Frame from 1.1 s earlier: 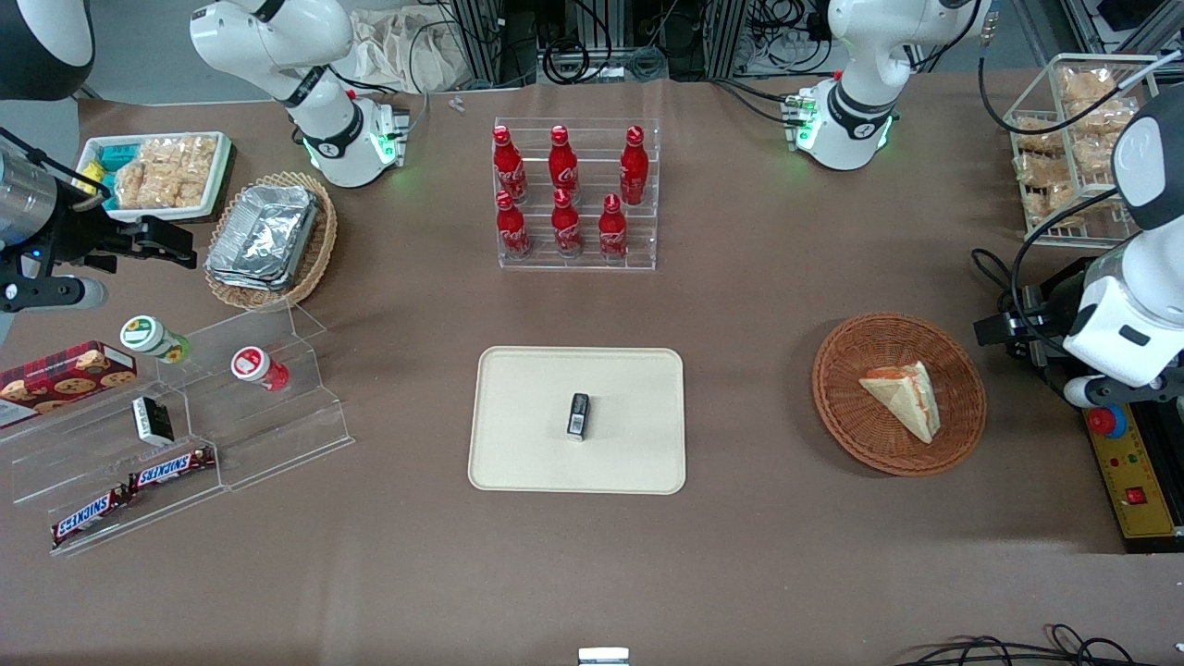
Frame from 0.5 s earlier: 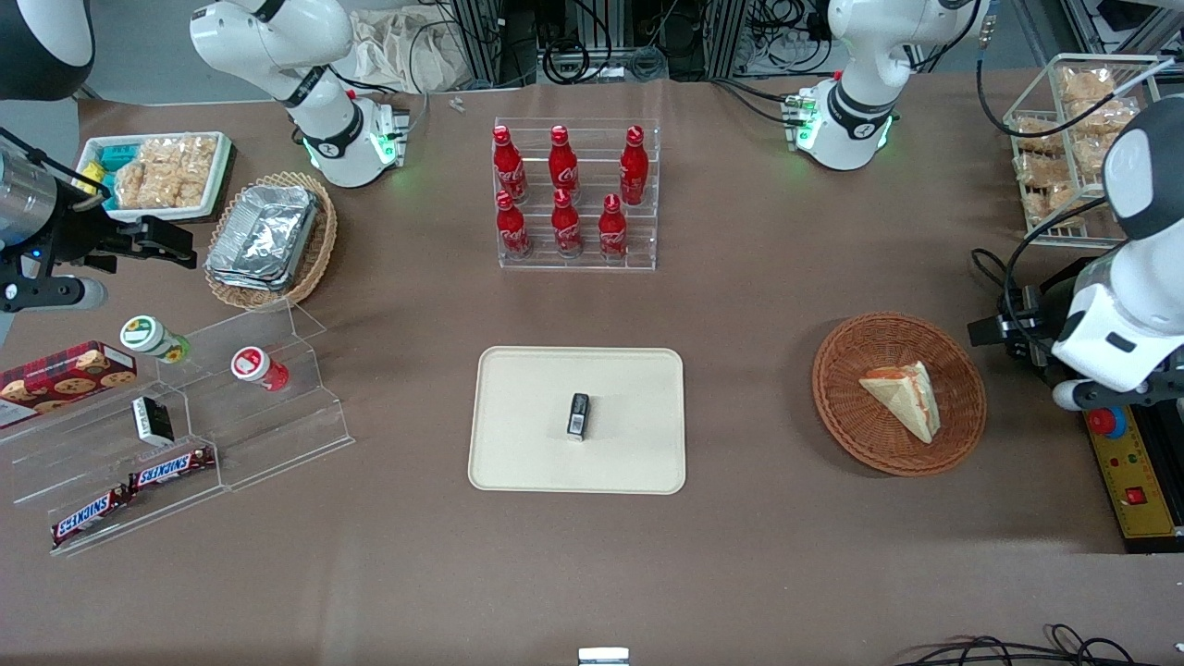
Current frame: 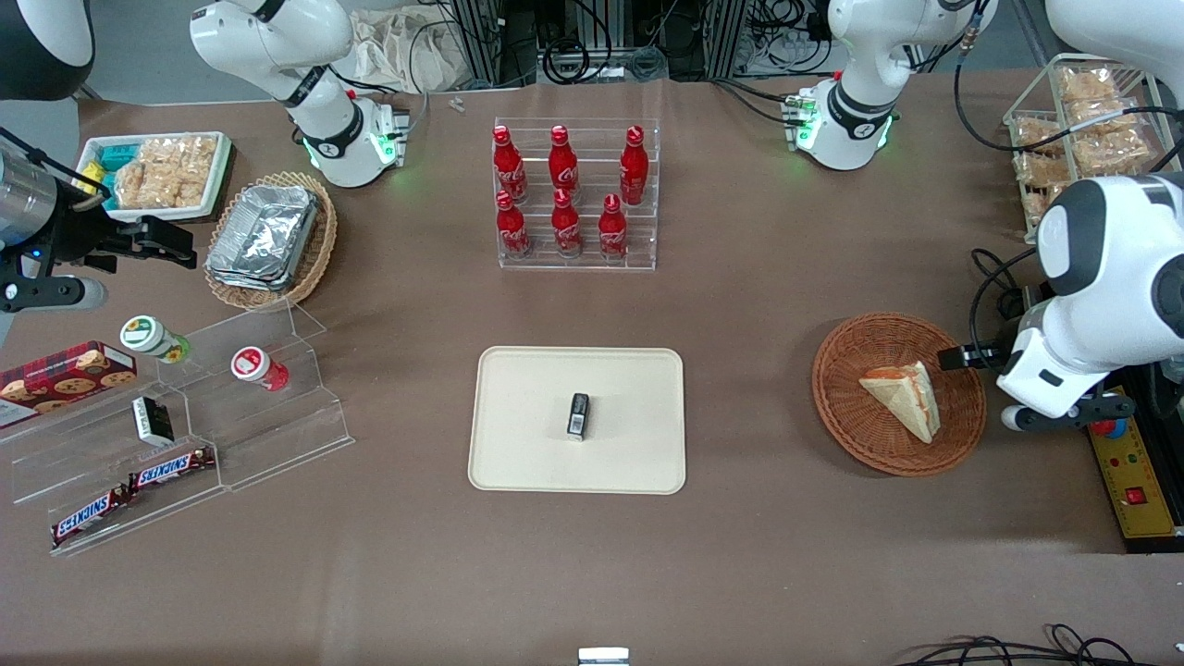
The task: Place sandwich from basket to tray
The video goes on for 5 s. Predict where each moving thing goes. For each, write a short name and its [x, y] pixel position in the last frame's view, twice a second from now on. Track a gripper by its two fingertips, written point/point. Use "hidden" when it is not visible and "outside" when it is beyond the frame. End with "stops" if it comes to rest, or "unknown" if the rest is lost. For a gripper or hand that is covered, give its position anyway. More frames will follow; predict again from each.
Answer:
triangular sandwich: [905, 398] [905, 398] [905, 398] [905, 398] [905, 398] [905, 398] [905, 398] [906, 397] [908, 396] [919, 376] [887, 362]
gripper: [949, 369]/[1013, 358] [916, 378]/[968, 364] [916, 388]/[958, 363] [917, 398]/[954, 367] [909, 400]/[945, 369] [906, 401]/[940, 371] [905, 402]/[937, 373] [907, 401]/[930, 378] [916, 395]/[921, 389] [947, 364]/[954, 358] [899, 351]/[907, 348]

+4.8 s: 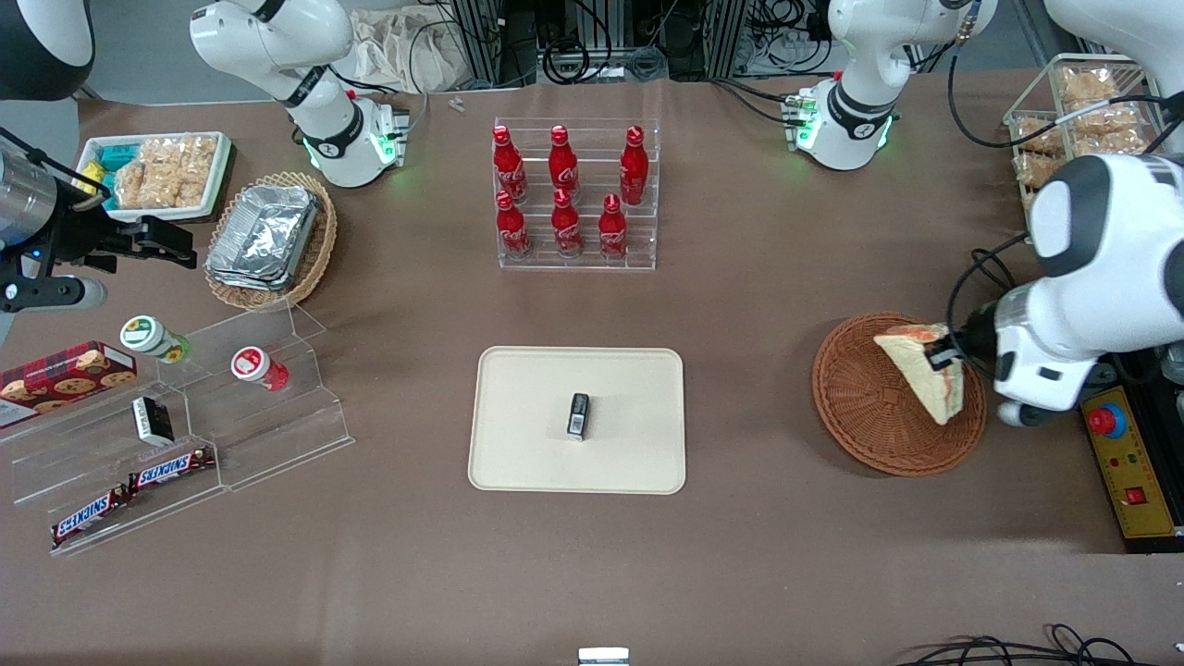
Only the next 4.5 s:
triangular sandwich: [925, 366] [824, 354] [728, 357] [677, 395] [659, 414] stops
gripper: [931, 355]/[939, 351] [823, 335]/[833, 334] [723, 336]/[732, 337] [674, 381]/[683, 382] [657, 408]/[665, 409] [647, 408]/[673, 410] [654, 387]/[706, 385] [728, 345]/[788, 346] [855, 328]/[924, 324] [957, 337]/[1031, 326]

